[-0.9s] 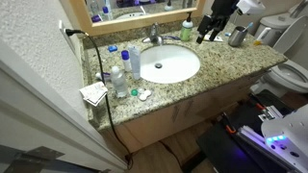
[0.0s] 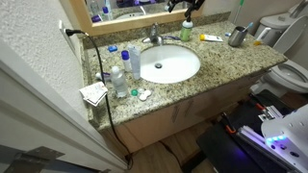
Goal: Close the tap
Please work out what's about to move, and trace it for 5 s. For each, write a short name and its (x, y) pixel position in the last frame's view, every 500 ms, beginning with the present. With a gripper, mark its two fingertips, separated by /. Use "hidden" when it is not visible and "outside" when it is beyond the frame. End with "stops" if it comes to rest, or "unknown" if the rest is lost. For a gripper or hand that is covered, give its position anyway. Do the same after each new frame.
black robot gripper: (169, 12)/(186, 17) (169, 16)/(184, 20) (162, 18)/(178, 19) (160, 23)/(175, 22) (154, 24)/(169, 23) (154, 29)/(168, 28) (154, 27)/(164, 26) (154, 25)/(160, 24) (154, 23)/(157, 23) (155, 27)/(158, 27) (154, 31)/(162, 31)

